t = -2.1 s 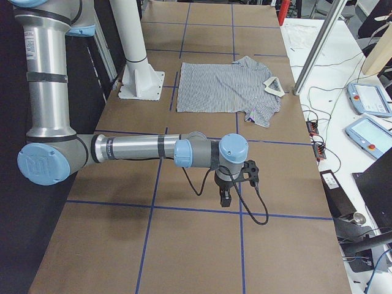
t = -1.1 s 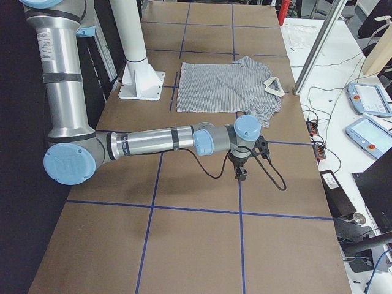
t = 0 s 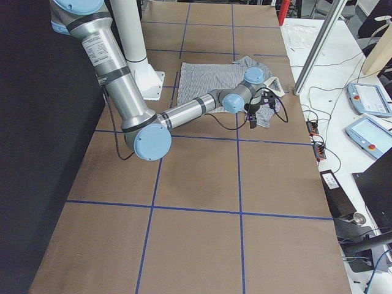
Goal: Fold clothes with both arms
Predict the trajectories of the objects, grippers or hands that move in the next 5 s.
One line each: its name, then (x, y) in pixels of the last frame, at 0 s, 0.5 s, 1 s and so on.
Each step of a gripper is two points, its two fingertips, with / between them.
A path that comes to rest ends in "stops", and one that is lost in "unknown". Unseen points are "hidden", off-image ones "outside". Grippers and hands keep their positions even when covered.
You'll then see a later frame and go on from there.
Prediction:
robot's right gripper: (251, 113)/(253, 127) (259, 113)/(261, 126) (266, 110)/(268, 122) (266, 117)/(269, 128) (265, 120)/(269, 131) (265, 120)/(268, 130) (265, 121)/(267, 129) (266, 124)/(266, 125) (268, 115)/(268, 115) (258, 96)/(258, 96) (259, 93)/(259, 93)

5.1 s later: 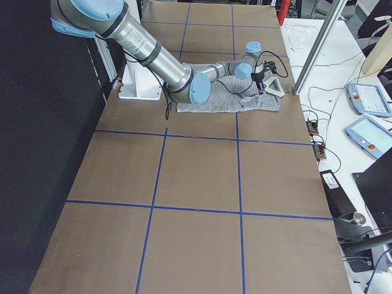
robot's left gripper: outside outside outside (250, 9)/(250, 14) (249, 33)/(251, 38) (247, 50)/(250, 56) (247, 55)/(249, 61) (247, 56)/(249, 61) (248, 58)/(249, 60) (250, 59)/(250, 59) (254, 62)/(254, 62)
robot's right gripper: (261, 94)/(261, 94) (264, 94)/(264, 95) (260, 84)/(264, 92) (254, 76)/(256, 87) (247, 74)/(247, 85) (243, 77)/(243, 89) (243, 77)/(243, 88) (243, 77)/(243, 88) (243, 77)/(243, 89) (243, 79)/(243, 91) (242, 82)/(243, 93)

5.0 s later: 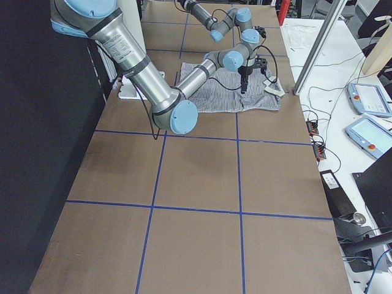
robot's left gripper: (254, 61)/(254, 62) (255, 68)/(255, 69) (254, 71)/(254, 71) (253, 69)/(256, 73) (246, 64)/(249, 69) (235, 50)/(236, 56) (232, 49)/(233, 54) stops
robot's right gripper: (242, 82)/(243, 93) (242, 84)/(243, 96) (243, 83)/(243, 95) (243, 83)/(243, 95) (239, 84)/(239, 96) (219, 86)/(217, 98) (205, 83)/(202, 94) (197, 86)/(195, 97) (196, 90)/(193, 101) (190, 96)/(188, 106) (185, 101)/(182, 111)

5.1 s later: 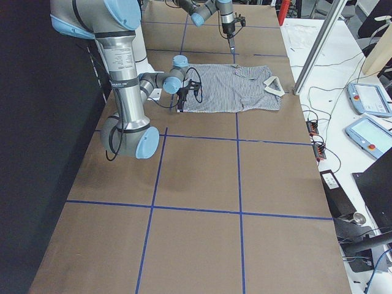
robot's left gripper: (232, 49)/(233, 54) (232, 49)/(233, 54) (232, 49)/(233, 54) (232, 48)/(233, 54) (232, 49)/(233, 54) (220, 52)/(221, 57) (195, 56)/(199, 60) (183, 61)/(188, 67) (181, 63)/(186, 69) (181, 64)/(185, 69) (182, 66)/(184, 69)
robot's right gripper: (185, 101)/(182, 111) (183, 104)/(180, 114) (182, 107)/(179, 115) (181, 109)/(180, 113) (180, 109)/(180, 109) (182, 103)/(182, 103) (184, 98)/(184, 98) (185, 94)/(185, 94) stops

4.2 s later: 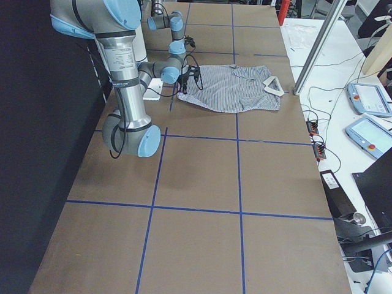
striped polo shirt: (230, 88) (230, 88) (230, 88) (226, 87) (220, 85) (220, 84) (225, 85) (229, 86) (231, 86) (233, 86) (235, 86)
robot's left gripper: (181, 63)/(185, 69) (181, 64)/(185, 69) (182, 67)/(183, 68) (182, 64)/(183, 64) (175, 57)/(176, 58) (171, 48)/(171, 49) (189, 45)/(189, 45) (211, 47)/(211, 48) (229, 49)/(229, 49) (239, 55)/(239, 55) (241, 58)/(241, 59)
robot's right gripper: (185, 93)/(185, 94) (186, 93)/(186, 94) (186, 93)/(186, 94) (186, 93)/(186, 93) (176, 91)/(176, 91) (168, 87)/(168, 88) (193, 84)/(193, 84) (222, 89)/(222, 90) (239, 95)/(239, 95) (252, 95)/(252, 96) (259, 96)/(259, 97)

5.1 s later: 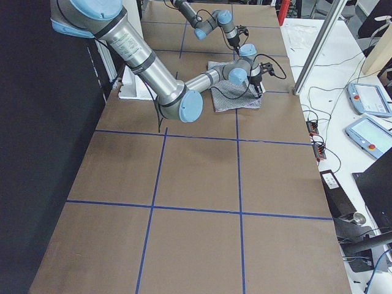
robot's left gripper: (241, 59)/(241, 59) (245, 58)/(245, 58) (246, 58)/(246, 58) (247, 58)/(247, 58) (247, 58)/(247, 59) (247, 57)/(249, 59) (246, 51)/(250, 56) stops
robot's right gripper: (260, 96)/(260, 97) (260, 99)/(260, 99) (260, 100)/(260, 100) (260, 100)/(261, 100) (261, 99)/(261, 99) (259, 96)/(260, 100) (246, 98)/(248, 109) (231, 100)/(232, 113) (224, 101)/(224, 112) (222, 101)/(223, 112) (222, 104)/(222, 112)

